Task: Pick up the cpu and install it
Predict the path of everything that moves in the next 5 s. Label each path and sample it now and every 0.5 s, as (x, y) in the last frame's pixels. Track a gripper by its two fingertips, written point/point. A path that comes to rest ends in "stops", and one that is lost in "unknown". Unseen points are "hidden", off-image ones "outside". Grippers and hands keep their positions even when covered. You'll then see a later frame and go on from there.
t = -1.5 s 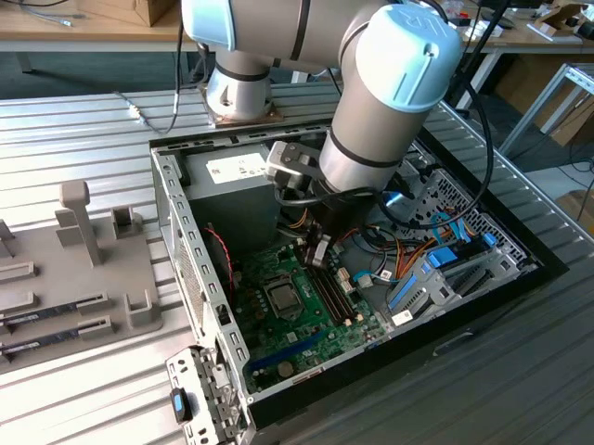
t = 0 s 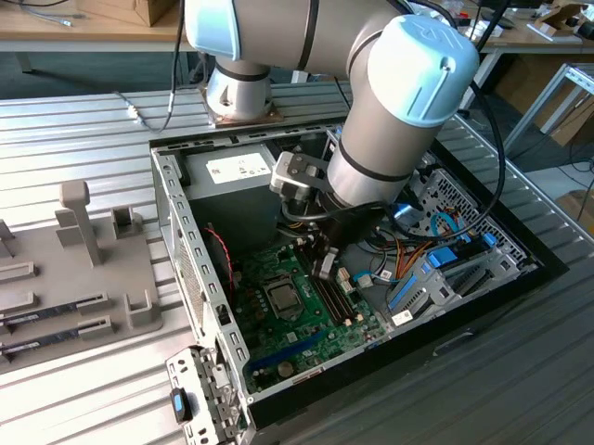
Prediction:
gripper: (317, 272)/(316, 275) (318, 275)/(317, 277) (318, 276)/(317, 279) (318, 278)/(318, 281) (318, 280)/(317, 282) (318, 281)/(317, 283) (317, 282)/(316, 285) (316, 284)/(316, 287) (317, 286)/(317, 288) (318, 284)/(317, 286) (319, 276)/(318, 279)

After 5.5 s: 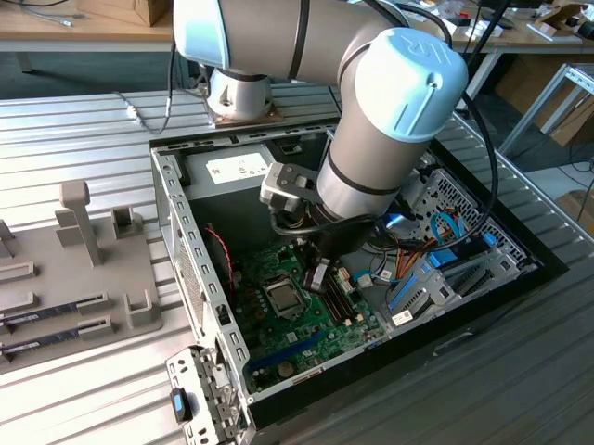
gripper: (309, 279)/(308, 281) (304, 285)/(303, 288) (303, 292)/(302, 295) (305, 299)/(304, 302) (305, 301)/(304, 304) (306, 300)/(305, 303) (310, 296)/(309, 299) (315, 291)/(312, 299) (315, 285)/(310, 303) stops

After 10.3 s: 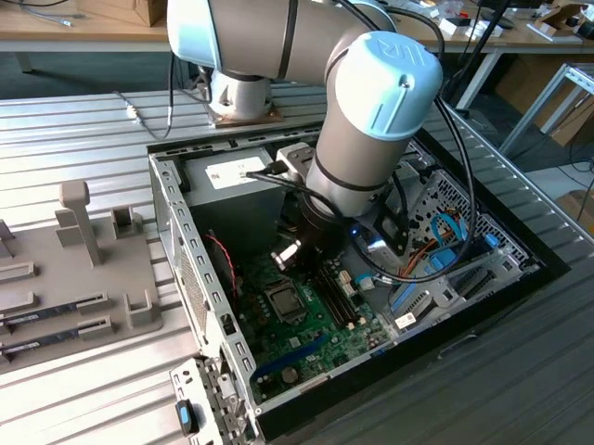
gripper: (306, 274)/(301, 276) (302, 265)/(297, 267) (296, 255)/(292, 257) (292, 247)/(287, 249) (290, 243)/(286, 245) (291, 242)/(285, 245) (296, 238)/(281, 246) (300, 240)/(284, 247) (301, 240)/(285, 247) (303, 235)/(287, 243) (304, 232)/(288, 239)

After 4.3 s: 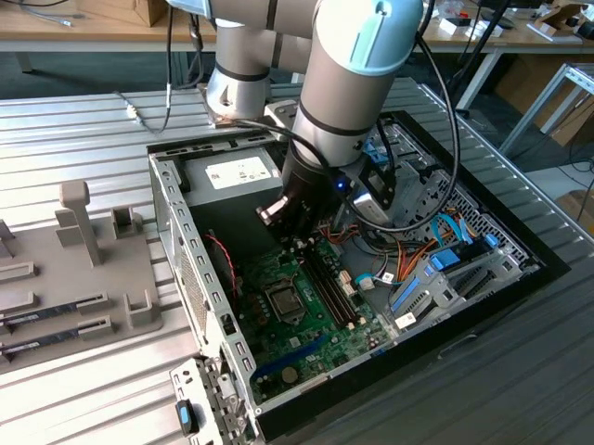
gripper: (302, 237)/(286, 244) (304, 233)/(288, 241) (301, 235)/(295, 238) (304, 245)/(304, 245) (309, 253)/(308, 254) (314, 263)/(313, 263) (313, 270)/(313, 270) (312, 274)/(311, 274) (309, 270)/(309, 270) (305, 264)/(305, 264) (303, 262)/(303, 262)

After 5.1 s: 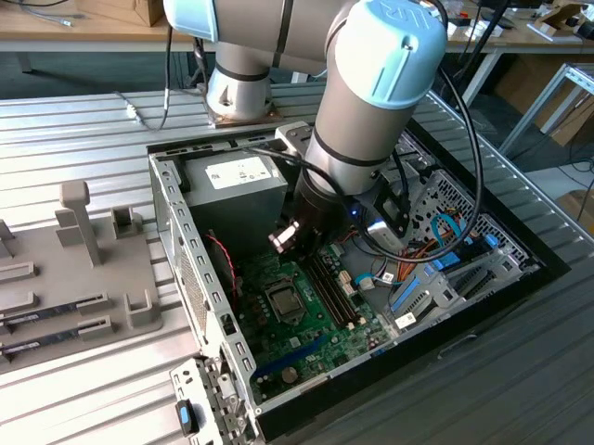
gripper: (303, 262)/(303, 262) (305, 265)/(305, 265) (308, 258)/(308, 258) (309, 249)/(308, 249) (301, 235)/(301, 236) (299, 238)/(299, 238) (298, 239)/(297, 239) (295, 238)/(295, 239) (293, 239)/(293, 239) (293, 241)/(292, 241) (295, 247)/(295, 247)

